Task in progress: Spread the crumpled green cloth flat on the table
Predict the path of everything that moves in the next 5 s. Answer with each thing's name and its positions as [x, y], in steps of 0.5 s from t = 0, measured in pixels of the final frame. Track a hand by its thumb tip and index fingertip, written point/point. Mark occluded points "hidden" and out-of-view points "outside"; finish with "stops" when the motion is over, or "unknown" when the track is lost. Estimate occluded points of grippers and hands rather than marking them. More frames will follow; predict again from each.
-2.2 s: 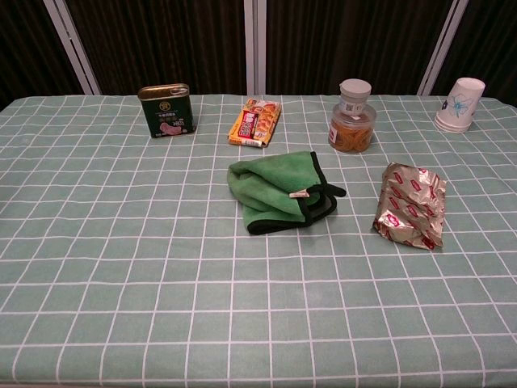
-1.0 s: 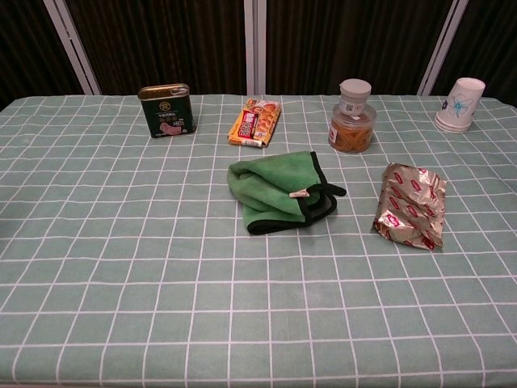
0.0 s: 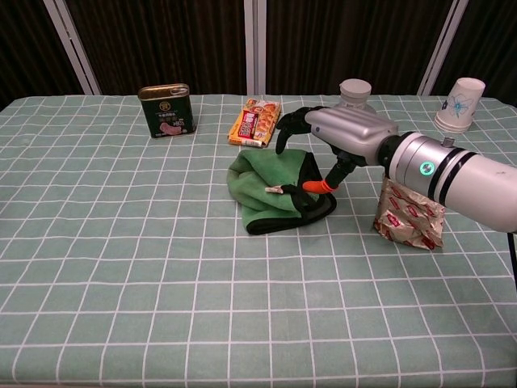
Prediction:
green cloth with black trim: [279, 191] [279, 191] [278, 191] [278, 190] [274, 168] [268, 103] [238, 108] [216, 134] [200, 124] [184, 107] [188, 102]
left robot hand: outside outside outside outside outside [62, 109]/[78, 61] [77, 117]/[86, 90] [113, 134]/[111, 124] [151, 151]/[141, 142] [162, 166]/[150, 150] [148, 170]/[139, 155]
right robot hand: [304, 186]/[279, 152] [305, 192]/[277, 159] [298, 187]/[274, 167] [286, 171]/[272, 162] [274, 99]/[263, 91] outside [203, 40]/[187, 29] [191, 38]/[174, 29] [171, 25]/[154, 19] [164, 6]/[147, 2] [174, 0]/[157, 0]

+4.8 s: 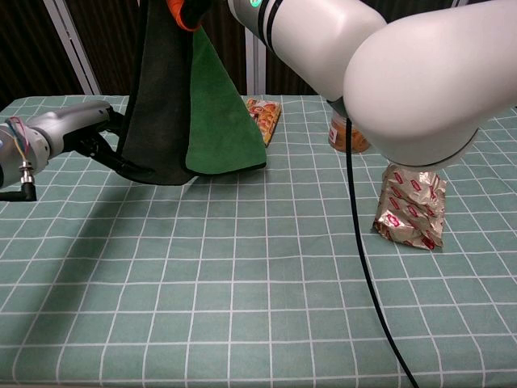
green cloth with black trim: [187, 103] [189, 101] [194, 99] [210, 97] [184, 61] [198, 106] [194, 154] [176, 188] [179, 212] [183, 235] [194, 251]
left robot hand: [153, 171]/[142, 155] [141, 167]/[133, 154] [118, 133]/[111, 113] [91, 85]/[86, 67] [76, 8]/[79, 0] [84, 70]/[67, 58] [76, 134]/[58, 121] [62, 190]/[43, 177] [65, 233]/[48, 220] [61, 277]/[81, 246] [63, 278]/[101, 235]
right robot hand: [170, 0]/[153, 0] [179, 0]/[163, 0] [208, 0]/[194, 0] [264, 0]/[248, 0] outside [245, 35]/[233, 22] [235, 113]/[222, 100] [236, 169]/[219, 157] [252, 218]/[235, 208] [258, 243]/[241, 238] [272, 290]/[221, 210]

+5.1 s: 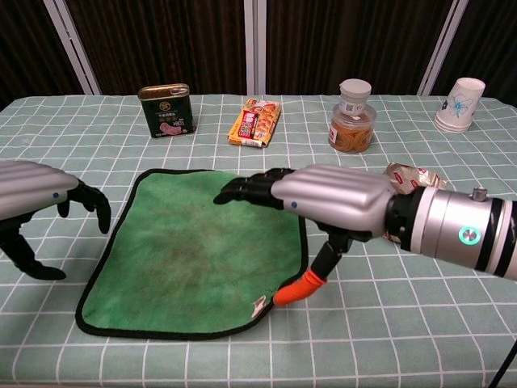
left robot hand: [64, 276]/[105, 231] [61, 209]/[90, 163] [59, 214]/[86, 169] [51, 209]/[78, 164] [46, 207]/[72, 162] [45, 206]/[71, 161] [43, 207]/[68, 162] [39, 210]/[65, 165] [41, 211]/[67, 166] stops
right robot hand: [275, 300]/[216, 201] [308, 177]/[272, 89] [330, 200]/[295, 131] [293, 189]/[263, 122] [242, 197]/[209, 123] [228, 189]/[198, 122] [237, 170]/[221, 132] [234, 158]/[238, 151] [238, 176]/[244, 169] [254, 180]/[264, 165] [270, 179]/[271, 150]

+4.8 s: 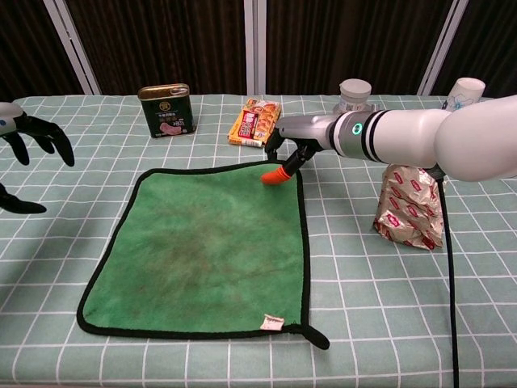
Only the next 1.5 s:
left robot hand: [44, 209]/[71, 165] [41, 209]/[67, 164] [0, 164]/[17, 116] outside
right robot hand: [263, 179]/[271, 159] [282, 179]/[270, 137] [358, 125]/[347, 48] outside

